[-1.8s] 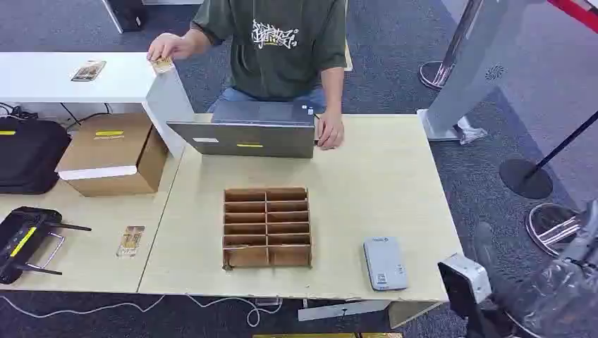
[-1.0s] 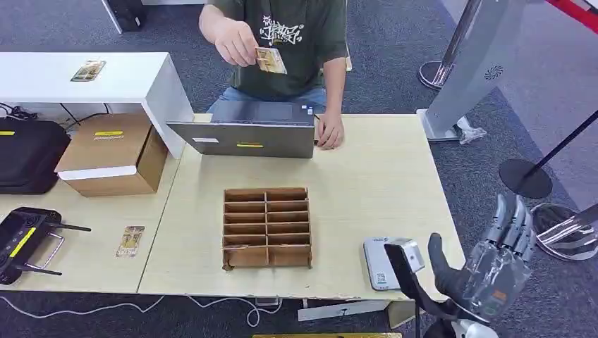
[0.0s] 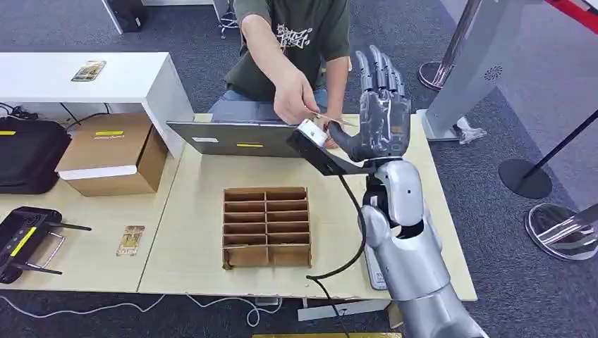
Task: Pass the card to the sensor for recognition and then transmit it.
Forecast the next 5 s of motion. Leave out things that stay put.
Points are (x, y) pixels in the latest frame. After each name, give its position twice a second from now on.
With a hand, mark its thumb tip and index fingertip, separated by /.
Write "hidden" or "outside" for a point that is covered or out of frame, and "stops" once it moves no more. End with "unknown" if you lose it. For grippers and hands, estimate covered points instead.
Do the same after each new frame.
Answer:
yellow printed card: (335, 120) (321, 115) (322, 117) (326, 108) (330, 99) (329, 98) (327, 103) (337, 102) (351, 103) (370, 111) (395, 135)
robot hand: (332, 124)/(359, 52) (320, 120)/(338, 46) (320, 121)/(339, 49) (325, 113)/(338, 63) (329, 105)/(338, 77) (333, 103)/(340, 86) (336, 107)/(345, 87) (346, 106)/(356, 85) (360, 108)/(369, 87) (380, 117)/(387, 97) (403, 140)/(411, 123)
human hand on the left: (317, 111)/(312, 117) (305, 105)/(300, 111) (306, 105)/(301, 112) (276, 89)/(271, 98) (247, 74)/(241, 84) (222, 83)/(217, 92) (212, 110)/(207, 117) stops
human hand on the right: (320, 130)/(320, 143) (320, 131)/(318, 143) (320, 131)/(318, 143) (319, 131)/(317, 143) (318, 131)/(317, 144) (317, 128)/(316, 142) (313, 115)/(316, 130) (313, 103)/(317, 118) (314, 112)/(318, 124) (315, 122)/(321, 133) (315, 124)/(321, 137)

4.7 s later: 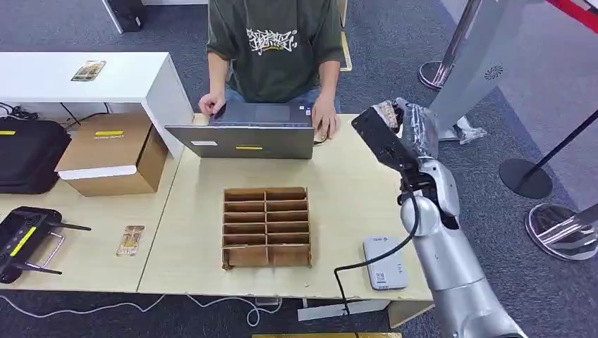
yellow printed card: (380, 117) (405, 146) (430, 176) (432, 202) (430, 227) (426, 245) (415, 230) (400, 237) (397, 244) stops
robot hand: (390, 122)/(397, 104) (413, 152)/(420, 136) (435, 183)/(443, 168) (439, 208)/(447, 195) (438, 233)/(446, 220) (434, 249)/(443, 237) (422, 235)/(432, 223) (406, 243)/(416, 231) (402, 250)/(412, 239) (397, 252)/(406, 242) (399, 252)/(407, 243)

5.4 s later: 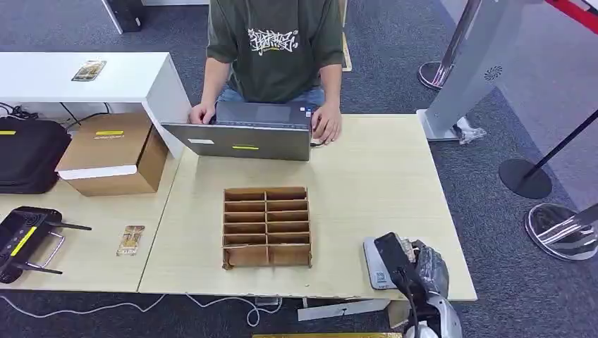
yellow printed card: (401, 251) (406, 252) (407, 253) (403, 254) (400, 250) (411, 244) (423, 236) (429, 193) (377, 152) (332, 116) (311, 97)
robot hand: (406, 257)/(416, 246) (412, 258)/(421, 246) (412, 259)/(420, 247) (407, 260)/(417, 247) (405, 257)/(413, 244) (412, 249)/(424, 237) (422, 239)/(438, 228) (427, 194)/(443, 186) (378, 156)/(385, 145) (337, 121)/(337, 109) (319, 104)/(316, 87)
human hand on the left: (206, 119)/(200, 123) (206, 119)/(200, 123) (206, 119)/(200, 123) (206, 119)/(200, 123) (206, 120)/(200, 123) (206, 119)/(200, 123) (206, 119)/(200, 123) (210, 111)/(208, 119) (274, 101)/(270, 114) (331, 97)/(326, 120) (318, 82)/(314, 104)

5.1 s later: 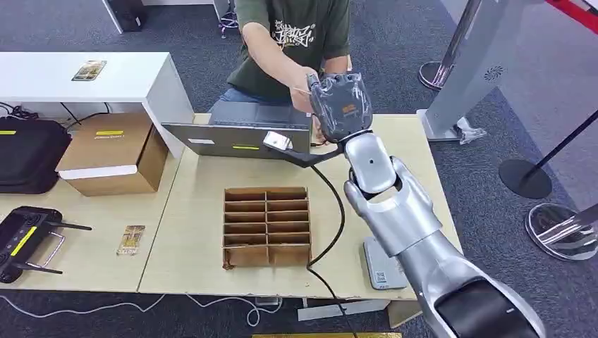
yellow printed card: (306, 93) (301, 91) (245, 45) (134, 59) (138, 62) stops
robot hand: (315, 101)/(311, 82) (308, 98)/(304, 80) (309, 101)/(292, 56) (310, 103)/(294, 55) (326, 106)/(317, 47) (344, 118)/(341, 51) (367, 162)/(371, 103) (386, 204)/(396, 150) (384, 237)/(400, 184) (381, 255)/(399, 202) (376, 270)/(398, 216)
human hand on the left: (315, 79)/(312, 101) (302, 82)/(301, 92) (252, 45)/(249, 55) (140, 49)/(136, 45) (156, 48)/(133, 46) (172, 53)/(139, 55) (191, 87)/(174, 92) (206, 114)/(203, 121) stops

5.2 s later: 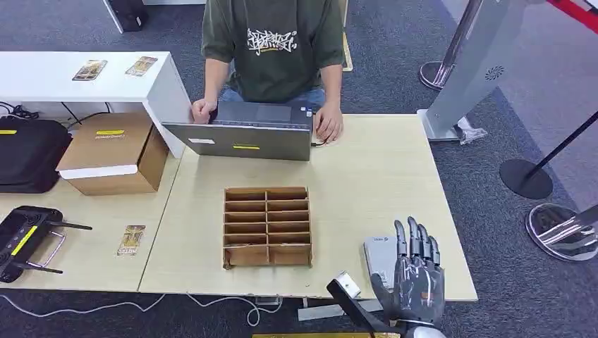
robot hand: (375, 275)/(397, 221) (358, 277)/(377, 222) (342, 279)/(356, 223) (331, 277)/(342, 221) (324, 272)/(333, 217) (316, 268)/(322, 213) (306, 266)/(306, 210) (295, 264)/(289, 209) (286, 268)/(276, 214) (283, 273)/(271, 222) (282, 274)/(269, 223)

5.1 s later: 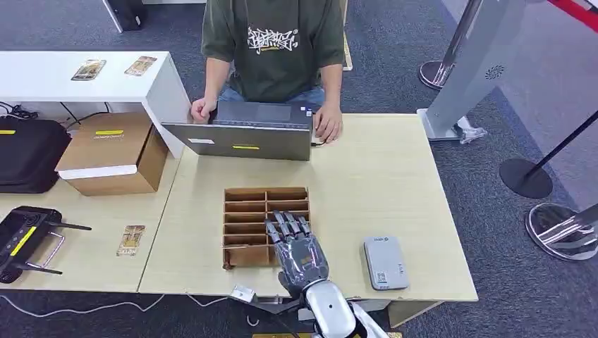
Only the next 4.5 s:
robot hand: (281, 275)/(268, 223) (289, 271)/(278, 220) (296, 268)/(288, 218) (301, 263)/(294, 211) (304, 263)/(297, 209) (306, 267)/(301, 213) (307, 267)/(303, 215) (306, 266)/(301, 212) stops

